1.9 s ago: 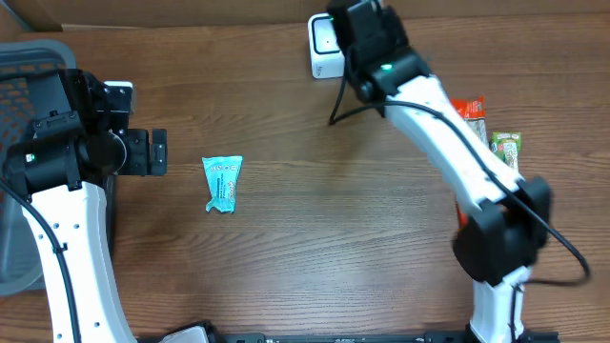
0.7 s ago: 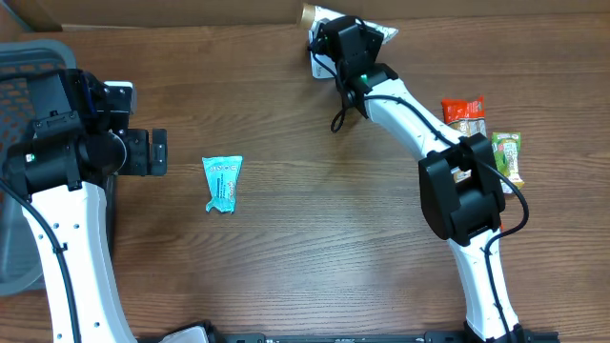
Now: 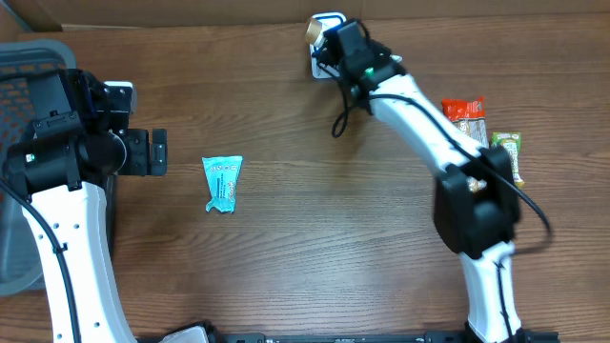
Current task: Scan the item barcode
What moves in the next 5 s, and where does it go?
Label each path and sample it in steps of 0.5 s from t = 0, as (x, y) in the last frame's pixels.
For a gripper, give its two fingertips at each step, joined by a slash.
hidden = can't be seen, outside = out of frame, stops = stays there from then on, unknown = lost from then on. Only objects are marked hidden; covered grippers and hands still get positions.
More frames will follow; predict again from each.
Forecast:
white tube with gold cap: (355, 48) (404, 94) (430, 158) (431, 168) (410, 168) (402, 169) stops
teal packet: (222, 183) (222, 183) (222, 183) (222, 183) (222, 183) (222, 183) (222, 183) (225, 180) (240, 163) (275, 163) (316, 169)
robot's right gripper: (370, 60)/(370, 60) (410, 131)/(410, 131) (437, 183)/(439, 182) (392, 150)/(431, 147) (320, 129)/(355, 123) (233, 182)/(269, 164) (212, 191)/(244, 160) (210, 198)/(240, 170) (236, 184)/(254, 174) (300, 185)/(316, 183) (314, 171)/(348, 157)

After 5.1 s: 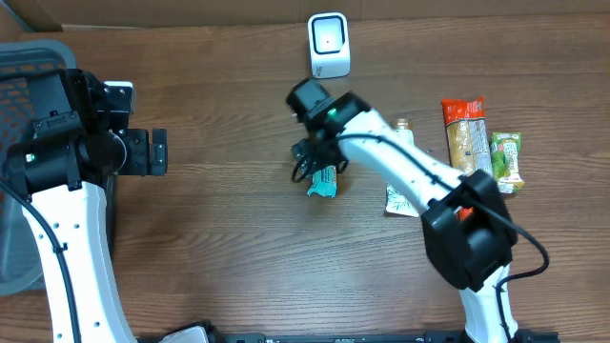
teal packet: (324, 170) (320, 172) (310, 173) (284, 173) (295, 181) (319, 172) (319, 172) (319, 172) (318, 173) (322, 177) (323, 177)
robot's right gripper: (308, 166)/(340, 151) (308, 181)/(331, 168) (323, 176)/(330, 172) (267, 170)/(273, 168) (287, 187)/(292, 187) (321, 170)/(357, 169) (313, 149)/(353, 142) (322, 168)/(322, 168) (317, 173)/(337, 174) (324, 155)/(326, 155) (322, 189)/(322, 189)

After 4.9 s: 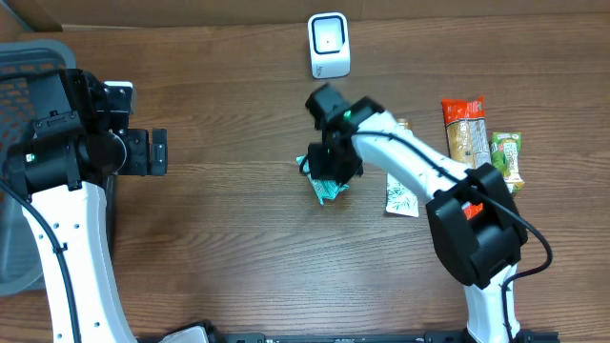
teal packet: (322, 177) (325, 178) (329, 179) (336, 177) (330, 173) (325, 171) (347, 164) (350, 137) (350, 150) (343, 155) (338, 158)
robot's right gripper: (322, 178)/(322, 178) (308, 189)/(328, 191) (310, 177)/(346, 178) (338, 172)/(374, 175) (334, 174)/(361, 181) (336, 180)/(337, 180) (365, 166)/(366, 166) (369, 151)/(369, 151) (338, 183)/(353, 171) (314, 194)/(341, 169) (340, 182)/(365, 159)

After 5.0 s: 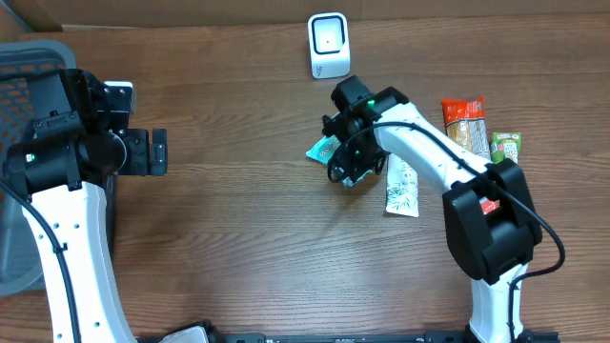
teal packet: (338, 158) (337, 156) (335, 158) (311, 151) (322, 122) (333, 87) (351, 33) (342, 36) (333, 54) (336, 59) (332, 50)
robot's right gripper: (340, 182)/(365, 159) (338, 179)/(356, 160) (343, 173)/(349, 167) (320, 183)/(323, 180) (327, 135)/(329, 137) (333, 115)/(336, 116) (360, 41)/(366, 40) (349, 57)/(354, 56) (336, 71)/(340, 70) (348, 85)/(352, 84) (331, 48)/(336, 47)

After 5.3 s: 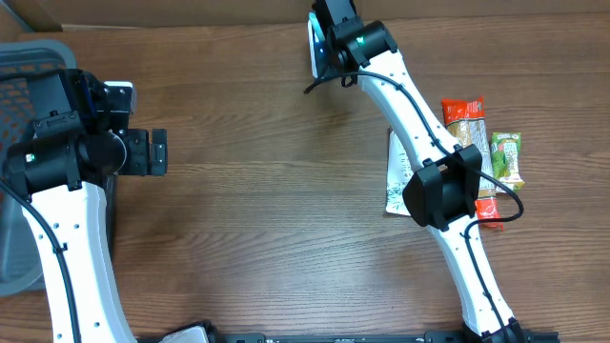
teal packet: (329, 43) (331, 50) (348, 57) (386, 76) (431, 126) (438, 154) (437, 171) stops
robot's right gripper: (334, 60)/(339, 59) (336, 68)/(341, 67) (361, 77)/(366, 76) (389, 96)/(395, 96) (435, 141)/(441, 142) (415, 172)/(462, 178) (415, 126)/(466, 133) (424, 134)/(480, 139) (458, 150)/(520, 145) (473, 116)/(544, 105) (473, 139)/(543, 122)

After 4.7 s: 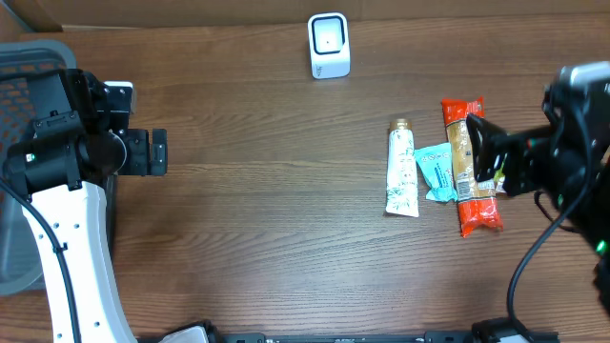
robot's left gripper: (103, 148)/(162, 150) (103, 148)/(162, 150) (103, 148)/(162, 150) (103, 148)/(162, 150) (103, 148)/(162, 150) (103, 148)/(162, 150) (129, 144)/(195, 153) (158, 186)/(217, 190) (163, 203)/(216, 202) stops
robot's right gripper: (470, 121)/(541, 103) (462, 161)/(527, 144) (435, 197)/(489, 180) (430, 204)/(481, 188) stops

